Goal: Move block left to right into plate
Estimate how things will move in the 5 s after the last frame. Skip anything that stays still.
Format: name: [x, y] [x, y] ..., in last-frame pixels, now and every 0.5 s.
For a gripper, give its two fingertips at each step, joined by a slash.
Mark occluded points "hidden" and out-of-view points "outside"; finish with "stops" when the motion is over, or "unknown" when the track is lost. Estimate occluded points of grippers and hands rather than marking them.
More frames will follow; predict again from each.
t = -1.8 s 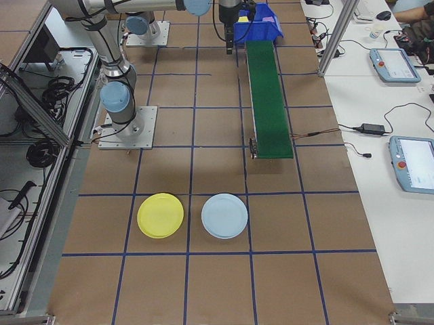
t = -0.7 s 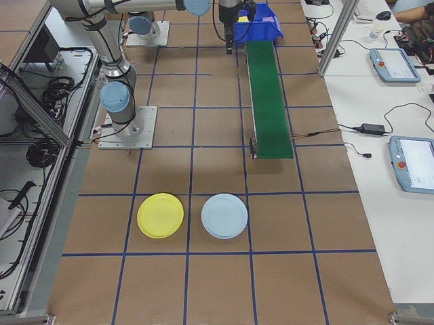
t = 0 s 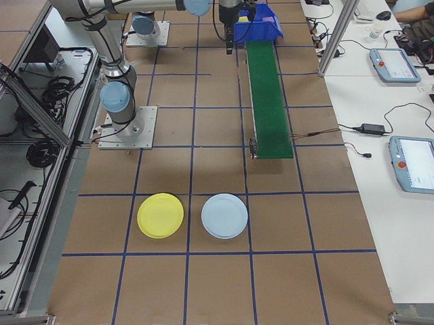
purple block: [269, 22] [269, 22] [269, 22] [269, 22] [266, 15] [264, 8] [261, 12] [259, 29] [257, 44] [258, 48] [258, 52]
robot's left gripper: outside/[258, 1] [267, 6]/[268, 15] [272, 15]/[272, 23] [271, 25]/[272, 31] [273, 26]/[273, 30] [269, 13]/[270, 17] [263, 12]/[263, 16] [261, 37]/[261, 41] [261, 43]/[260, 53] [263, 39]/[262, 48] [264, 29]/[266, 37]

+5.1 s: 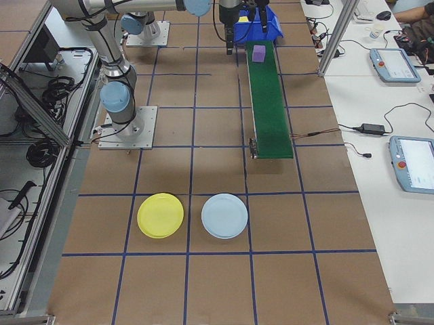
purple block: [258, 53] [259, 57] [260, 61] [261, 65] [262, 69] [262, 72] hidden hidden hidden hidden hidden
yellow block: [243, 21] [243, 21] [243, 21] [243, 21] hidden hidden hidden [257, 10] [259, 21] [259, 34] [260, 44]
robot's left gripper: [265, 26]/[266, 33] [263, 7]/[265, 14] [254, 1]/[256, 9] [247, 8]/[249, 18] [246, 18]/[248, 27] [246, 27]/[247, 32] [252, 20]/[253, 26] [265, 6]/[266, 11] [267, 19]/[267, 24] [265, 36]/[264, 44] [264, 38]/[264, 47]
robot's right gripper: [229, 41]/[230, 54] [229, 41]/[230, 54] [229, 41]/[230, 54] [233, 42]/[233, 56] [242, 50]/[241, 65] [258, 76]/[259, 93] [266, 92]/[268, 112] [274, 108]/[277, 127] [277, 107]/[280, 126] [277, 107]/[277, 126] [273, 107]/[270, 127]

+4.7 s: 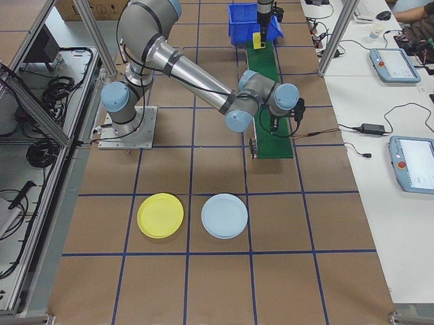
purple block: hidden [267, 106] [267, 108] [267, 113] [267, 117] [268, 122] [269, 126] [267, 134] [263, 144] [258, 157] [242, 184]
yellow block: [259, 41] [261, 47] [262, 52] [262, 56] [263, 59] [264, 64] [264, 68] [265, 72] [265, 76] [266, 80] [267, 85]
robot's left gripper: [265, 38]/[265, 47] [265, 34]/[265, 44] [254, 10]/[254, 18] outside outside outside stops
robot's right gripper: [275, 106]/[273, 126] [273, 108]/[270, 127] [273, 109]/[270, 128] [273, 109]/[270, 128] [273, 109]/[270, 128] [273, 112]/[271, 131] [274, 116]/[271, 135] [270, 127]/[270, 134] [270, 130]/[270, 136] [258, 157]/[259, 164] [235, 192]/[237, 204]

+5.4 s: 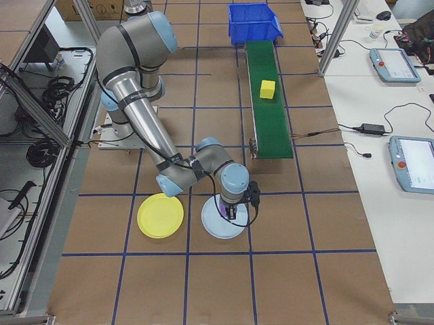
yellow block: [267, 89] [268, 94] [269, 99] [270, 105] [270, 111] [270, 116] [271, 122] [272, 127] [267, 136] [238, 160] [210, 185]
robot's right gripper: [228, 197]/[230, 219] [232, 184]/[233, 206] [258, 133]/[257, 153] [278, 120]/[274, 139] [280, 116]/[275, 135] [280, 113]/[275, 131] [280, 111]/[275, 130] [279, 116]/[275, 134] [273, 129]/[271, 137] [263, 138]/[263, 144] [226, 172]/[226, 180]

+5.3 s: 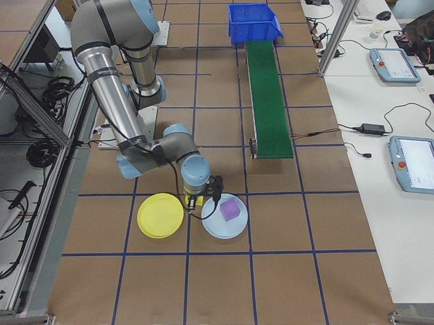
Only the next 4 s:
yellow block: [194, 198] [179, 203] [165, 208] stops
robot's right gripper: [193, 194]/[192, 202] [170, 200]/[165, 214] [166, 196]/[158, 217] [170, 191]/[162, 212] [209, 155]/[204, 175] [230, 99]/[229, 114] [225, 46]/[227, 59] [226, 37]/[228, 51] [228, 40]/[230, 54]

